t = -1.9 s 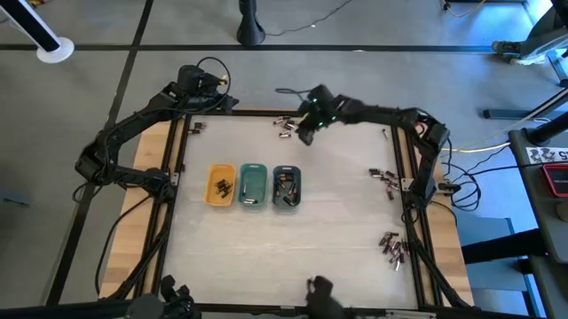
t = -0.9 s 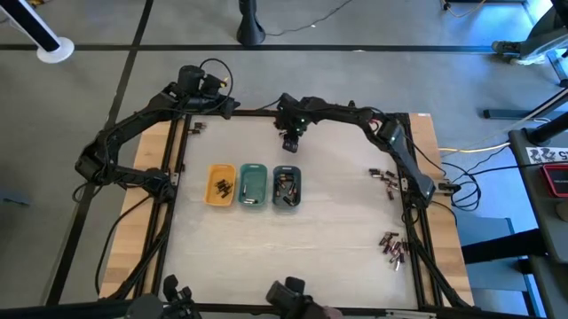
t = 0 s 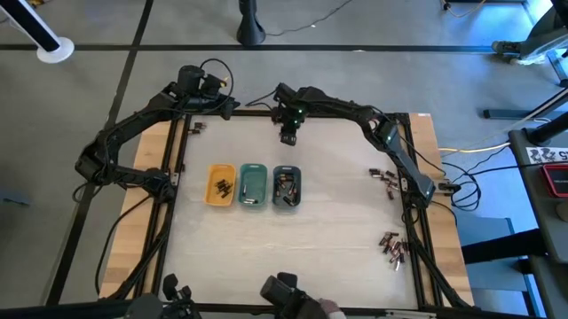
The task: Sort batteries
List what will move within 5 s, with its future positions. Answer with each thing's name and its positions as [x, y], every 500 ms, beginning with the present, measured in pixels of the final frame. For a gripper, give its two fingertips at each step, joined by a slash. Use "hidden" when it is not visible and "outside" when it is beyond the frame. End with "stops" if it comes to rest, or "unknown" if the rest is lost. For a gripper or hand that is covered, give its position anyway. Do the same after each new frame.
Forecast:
robot's right gripper: [282, 136]/[282, 133] [286, 136]/[287, 132] [288, 131]/[289, 128] [295, 130]/[298, 124] [289, 145]/[293, 137] [287, 145]/[291, 139] [287, 144]/[291, 139] [285, 142]/[288, 137] [284, 142]/[287, 137] [279, 140]/[282, 135] [278, 139]/[280, 135]

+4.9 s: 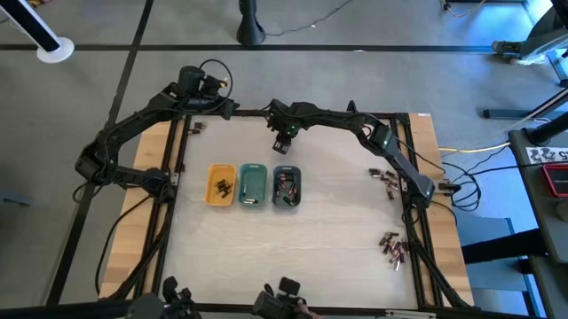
robot's left gripper: [233, 102]/[239, 105] [233, 102]/[239, 105] [233, 102]/[239, 105] [233, 102]/[239, 105] [232, 105]/[237, 109] [234, 110]/[238, 116] stops
robot's right gripper: [281, 140]/[283, 135] [276, 135]/[278, 131] [283, 140]/[286, 137] [281, 145]/[285, 140] [286, 141]/[291, 138] [280, 157]/[287, 155] [279, 149]/[285, 146] [282, 145]/[288, 142] [280, 142]/[282, 141] [290, 138]/[290, 138] [289, 140]/[289, 140]

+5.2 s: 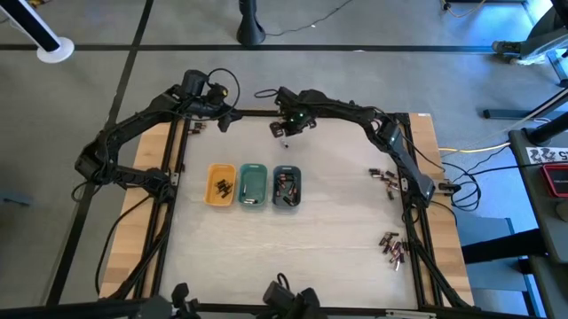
robot's left gripper: [237, 112]/[241, 118] [265, 133]/[266, 141] [281, 135]/[279, 143] [285, 143]/[283, 150] [280, 145]/[279, 150] [279, 145]/[279, 145] [248, 157]/[249, 157] [252, 183]/[252, 184] [242, 181]/[244, 187] [201, 147]/[204, 154] [184, 155]/[185, 162]
robot's right gripper: [286, 136]/[286, 136] [310, 110]/[310, 110] [349, 87]/[349, 87] [353, 99]/[353, 99] [348, 100]/[348, 100] [351, 91]/[351, 91] [355, 87]/[355, 87] [348, 84]/[348, 84] [348, 86]/[348, 86] [341, 87]/[341, 87] [342, 98]/[342, 98]

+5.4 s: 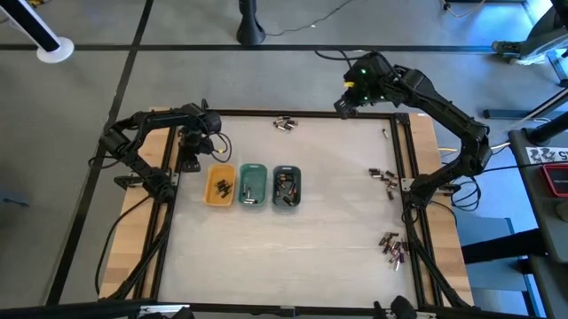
robot's left gripper: [183, 160]/[184, 167] [184, 160]/[185, 166] [196, 155]/[197, 162] [193, 158]/[194, 167] [186, 158]/[186, 172] [182, 160]/[180, 173] [182, 161]/[181, 174] [185, 160]/[184, 168] [191, 151]/[191, 160] [214, 159]/[215, 167] [217, 175]/[216, 184]

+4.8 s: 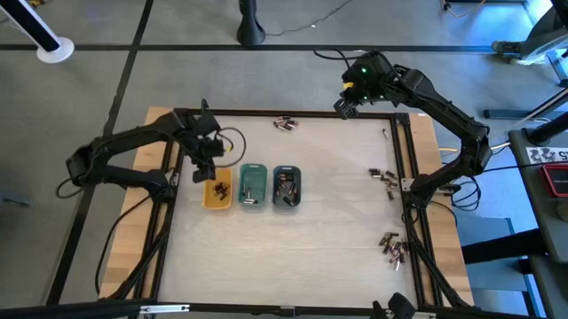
robot's left gripper: [214, 170]/[214, 178] [220, 171]/[221, 182] [207, 156]/[214, 168] [195, 130]/[206, 134] [211, 127]/[221, 132] [238, 121]/[245, 128] [252, 120]/[259, 127] [200, 116]/[211, 120] [202, 121]/[212, 126] [200, 121]/[204, 131] [202, 127]/[206, 136]
robot's right gripper: [341, 95]/[341, 95] [341, 95]/[341, 94] [341, 94]/[341, 94] [345, 88]/[345, 88] [347, 93]/[347, 93] [329, 110]/[329, 110] [315, 123]/[315, 123] [310, 135]/[310, 135] stops

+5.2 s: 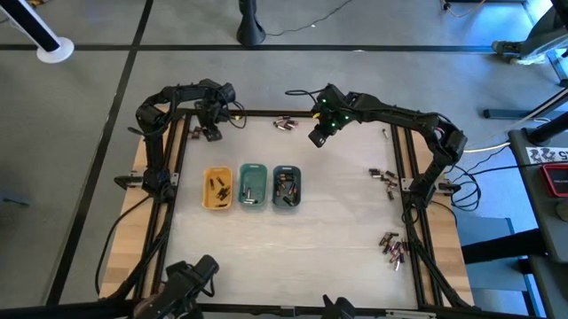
black and copper battery: [193, 136] [193, 147] [191, 158] [191, 164] hidden hidden hidden hidden hidden hidden [282, 180]
robot's left gripper: [204, 129]/[207, 137] [206, 131]/[209, 138] [205, 137]/[208, 144] [186, 161]/[188, 169] [185, 170]/[186, 178] [187, 173]/[187, 175] [193, 166]/[193, 168] [204, 146]/[205, 148] [255, 152]/[255, 154] [276, 166]/[276, 168] [282, 177]/[282, 179]

